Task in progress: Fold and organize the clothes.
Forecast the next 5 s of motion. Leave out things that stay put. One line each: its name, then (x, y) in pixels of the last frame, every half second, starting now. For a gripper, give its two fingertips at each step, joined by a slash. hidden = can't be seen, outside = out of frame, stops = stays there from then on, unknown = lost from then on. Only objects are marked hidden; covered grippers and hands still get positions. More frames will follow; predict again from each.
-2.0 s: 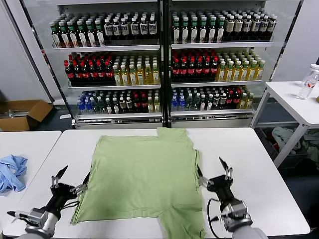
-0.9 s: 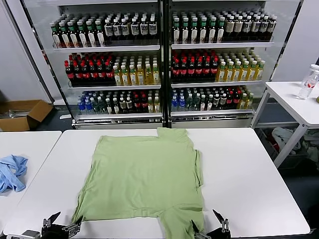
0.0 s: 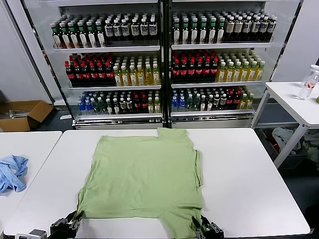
green shirt: (147, 178) (148, 179) (151, 184) (153, 176) (154, 171) (153, 168) (153, 168) (153, 168) (153, 168) (153, 168) (156, 175)
robot's left gripper: (75, 214)/(82, 215) (80, 212)/(82, 212) (80, 221)/(81, 221) (84, 204)/(85, 204) (88, 181)/(89, 182) (93, 177)/(94, 177) (85, 174)/(91, 175) (81, 179)/(99, 181) (81, 190)/(99, 191) (90, 192)/(95, 193) (96, 196)/(98, 196)
robot's right gripper: (203, 216)/(200, 218) (211, 208)/(210, 208) (220, 213)/(219, 213) (222, 190)/(220, 191) (221, 171)/(219, 172) (216, 168)/(215, 169) (218, 170)/(208, 173) (225, 179)/(206, 183) (218, 185)/(205, 188) (213, 184)/(211, 184) (223, 192)/(222, 192)

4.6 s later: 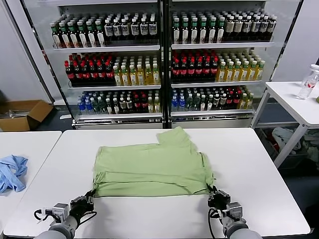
green shirt: (153, 168) (157, 176) (161, 184) (164, 189) (163, 189) (163, 189) (162, 189) (162, 189) (162, 189) (162, 191) (161, 194)
robot's left gripper: (92, 192)/(95, 193) (96, 199)/(97, 199) (95, 211)/(97, 212) (89, 192)/(104, 196) (89, 171)/(108, 174) (92, 160)/(109, 163) (93, 159)/(109, 162) (98, 162)/(109, 164) (105, 165)/(108, 165) (104, 162)/(105, 162) (103, 171)/(104, 172)
robot's right gripper: (215, 184)/(213, 184) (225, 196)/(223, 196) (234, 200)/(228, 201) (238, 171)/(218, 174) (214, 143)/(196, 146) (199, 133)/(183, 136) (194, 136)/(179, 138) (191, 139)/(181, 140) (187, 137)/(186, 138) (198, 139)/(197, 139) (213, 152)/(212, 152)

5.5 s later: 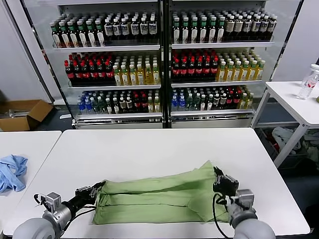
green shirt: (162, 198) (161, 200) (161, 200) (161, 200) (162, 200) (155, 199) (120, 195) (108, 194) (123, 194) (128, 193) (129, 193)
robot's left gripper: (103, 181)/(104, 182) (103, 188)/(104, 189) (97, 184)/(105, 187) (87, 191)/(107, 191) (92, 198)/(108, 194) (102, 196)/(106, 195) (71, 183)/(72, 183) (56, 174)/(57, 174) (111, 176)/(112, 176) (132, 174)/(134, 174) (146, 171)/(152, 170)
robot's right gripper: (218, 171)/(217, 171) (222, 187)/(220, 187) (229, 182)/(218, 183) (238, 182)/(215, 183) (238, 182)/(214, 184) (239, 181)/(216, 182) (242, 178)/(218, 179) (242, 178)/(218, 180) (242, 179)/(218, 180) (243, 179)/(219, 180) (242, 176)/(217, 178)

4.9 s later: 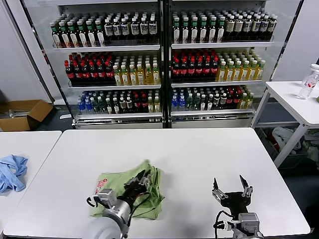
green shirt: (129, 193) (129, 194) (129, 194) (130, 194) (115, 191) (76, 184) (92, 183) (113, 183) (127, 184) (140, 184) (145, 184)
robot's left gripper: (142, 171)/(147, 171) (121, 169)/(137, 168) (89, 185)/(108, 183) (94, 191)/(107, 189) (101, 189)/(104, 189) (60, 174)/(61, 174) (73, 165)/(74, 165) (143, 175)/(144, 175) (157, 163)/(163, 164) (130, 160)/(147, 162) (92, 163)/(113, 166)
robot's right gripper: (242, 177)/(218, 179) (239, 174)/(215, 176) (240, 173)/(216, 176) (239, 175)/(216, 177) (240, 175)/(216, 177) (242, 174)/(218, 176) (243, 177)/(218, 179) (241, 178)/(217, 181) (240, 176)/(216, 179) (221, 171)/(200, 174) (191, 176)/(172, 179)

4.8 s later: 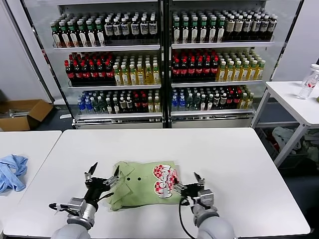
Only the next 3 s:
green shirt: (146, 184) (145, 184) (145, 183) (164, 180) (169, 180) stops
robot's left gripper: (100, 162)/(120, 165) (88, 164)/(109, 166) (85, 165)/(107, 167) (90, 162)/(111, 165) (101, 155)/(121, 162) (97, 141)/(118, 151) (95, 141)/(115, 148)
robot's right gripper: (198, 173)/(179, 176) (183, 180)/(169, 182) (175, 176)/(172, 177) (199, 172)/(197, 172) (215, 169)/(204, 169) (238, 150)/(216, 153) (242, 144)/(221, 147)

